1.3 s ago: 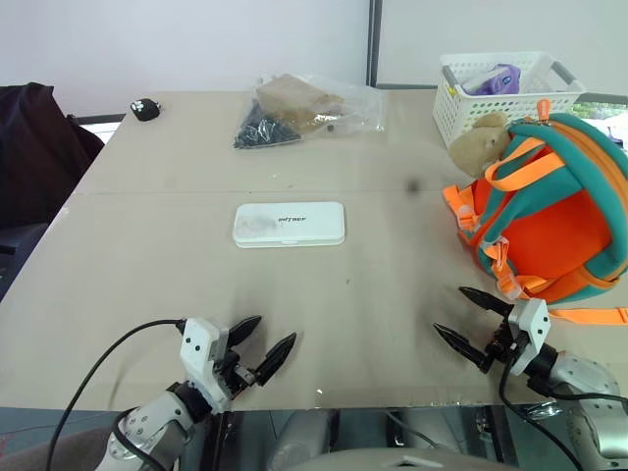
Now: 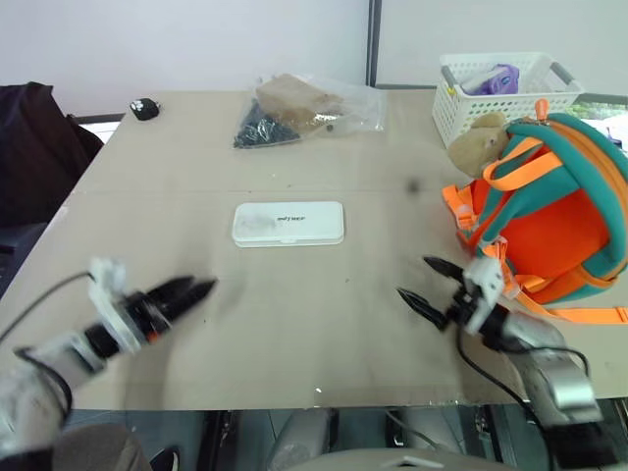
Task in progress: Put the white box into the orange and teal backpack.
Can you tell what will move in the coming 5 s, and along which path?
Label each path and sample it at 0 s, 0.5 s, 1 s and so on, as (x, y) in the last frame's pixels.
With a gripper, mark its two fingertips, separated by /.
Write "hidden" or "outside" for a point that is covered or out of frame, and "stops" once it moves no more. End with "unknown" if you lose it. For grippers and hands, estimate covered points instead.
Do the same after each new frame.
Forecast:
white box: (289, 224) (281, 228) (271, 233) (277, 232) (279, 234) (273, 224) (274, 216) (266, 213) (254, 191) (255, 147) (273, 136)
orange and teal backpack: (549, 209) (541, 204) (531, 198) (529, 197) (537, 193) (548, 189) (544, 190) (530, 185) (460, 189) (419, 183) (421, 174)
tan plush zipper charm: (479, 146) (467, 143) (453, 140) (450, 139) (458, 136) (480, 129) (475, 132) (456, 132) (411, 187) (394, 205) (393, 185)
left gripper: (193, 278)/(217, 281) (219, 227)/(214, 234) (248, 227)/(240, 234) (267, 232)/(258, 240) (265, 237)/(258, 244) (260, 229)/(255, 236) (261, 222)/(256, 229) (256, 219)/(252, 226) (244, 202)/(241, 209) (242, 170)/(240, 178) (261, 164)/(258, 166)
right gripper: (396, 288)/(423, 257) (356, 248)/(376, 229) (333, 233)/(342, 226) (339, 233)/(345, 229) (399, 237)/(431, 225) (455, 229)/(508, 221) (466, 184)/(516, 186) (458, 150)/(488, 153) (441, 178)/(453, 181) (430, 181)/(435, 186) (423, 166)/(427, 173)

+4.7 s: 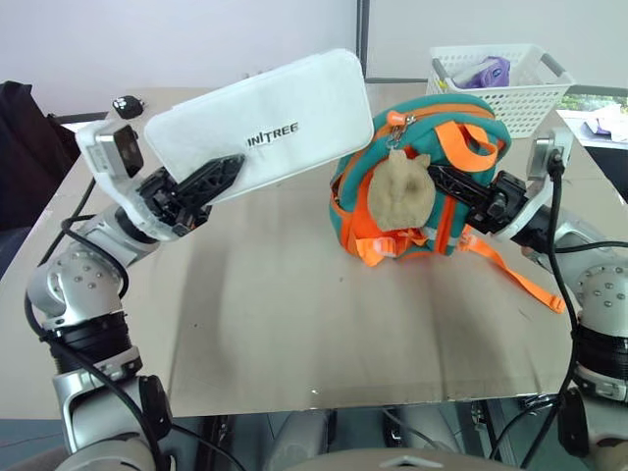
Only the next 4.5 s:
white box: (259, 127) (282, 142) (348, 161) hidden hidden hidden hidden hidden hidden hidden
tan plush zipper charm: (400, 191) (389, 181) (383, 182) (383, 184) (380, 186) (382, 196) (374, 186) (372, 187) (345, 192) (302, 197)
left gripper: (244, 156)/(242, 164) (272, 169)/(268, 167) (336, 180)/(331, 172) (373, 184)/(370, 145) (355, 178)/(346, 152) (399, 194)/(377, 171) (382, 179)/(360, 160) (384, 191)/(365, 178) (349, 188)/(339, 183) (305, 194)/(297, 186)
right gripper: (428, 168)/(433, 174) (419, 165)/(423, 172) (414, 169)/(419, 176) (413, 167)/(415, 176) (411, 173)/(413, 181) (409, 178)/(411, 184) (401, 172)/(403, 180) (394, 169)/(397, 178) stops

